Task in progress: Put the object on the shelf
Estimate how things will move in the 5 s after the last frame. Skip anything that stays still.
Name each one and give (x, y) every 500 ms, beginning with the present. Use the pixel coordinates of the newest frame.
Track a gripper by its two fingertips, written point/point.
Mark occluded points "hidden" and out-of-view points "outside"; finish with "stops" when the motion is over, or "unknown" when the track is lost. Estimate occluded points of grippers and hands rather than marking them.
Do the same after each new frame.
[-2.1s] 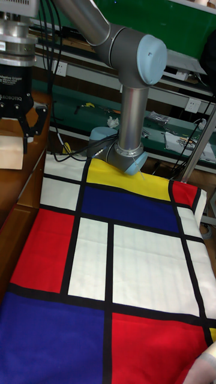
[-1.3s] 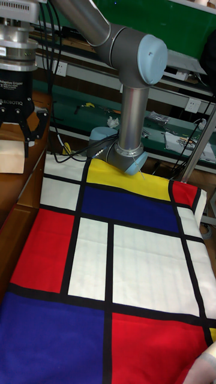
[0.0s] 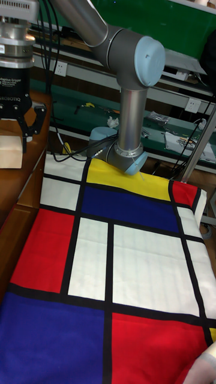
light wooden block: (9, 152) (9, 150) (10, 149) (11, 148) (12, 148) (12, 147) (12, 147) (12, 147) (11, 149) (9, 152) (8, 155)
black two-finger gripper: (0, 151)/(24, 152) (0, 150)/(25, 150) (0, 149)/(26, 149) (0, 148)/(27, 148) (0, 148)/(27, 148) (0, 147)/(28, 147) (0, 147)/(28, 147) (0, 147)/(27, 147) (1, 144)/(30, 144) (2, 138)/(34, 139) (4, 132)/(38, 134)

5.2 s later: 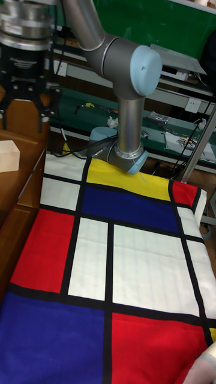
black two-finger gripper: (4, 129)/(40, 132) (21, 132)/(55, 137) (38, 137)/(65, 142) (52, 141)/(71, 145) (62, 146)/(75, 148) (67, 152)/(77, 154) (73, 158)/(79, 159) (78, 162)/(81, 162) (82, 164)/(85, 164) (86, 166)/(90, 166) (92, 169)/(96, 170)

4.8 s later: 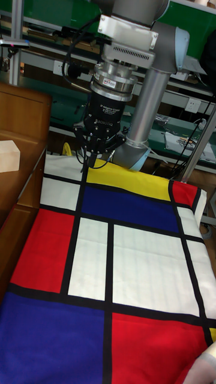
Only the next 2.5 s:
black two-finger gripper: (89, 167)/(92, 167) (98, 174)/(101, 174) (106, 180)/(109, 181) (114, 187)/(118, 188) (111, 187)/(115, 188) (109, 187)/(112, 188)

